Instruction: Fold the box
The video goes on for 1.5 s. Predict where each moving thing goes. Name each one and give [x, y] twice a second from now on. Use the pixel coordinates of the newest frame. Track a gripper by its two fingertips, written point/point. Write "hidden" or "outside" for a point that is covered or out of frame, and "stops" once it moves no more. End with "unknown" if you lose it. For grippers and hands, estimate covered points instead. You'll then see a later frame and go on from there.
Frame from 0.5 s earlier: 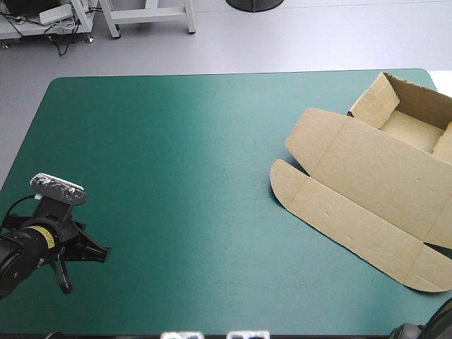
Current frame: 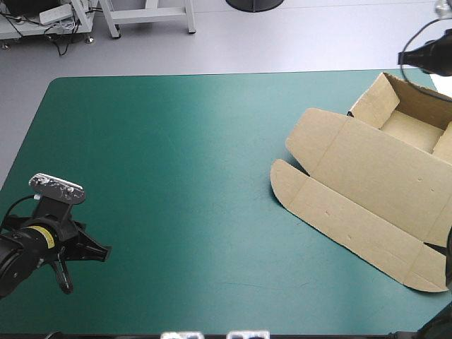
left gripper: [106, 258]/[106, 258] [111, 260]/[111, 260] [116, 266]/[116, 266] [125, 269]/[125, 269]
right gripper: [399, 61]/[399, 61] [349, 142]/[349, 142] [347, 220]/[347, 220] [357, 258]/[357, 258]

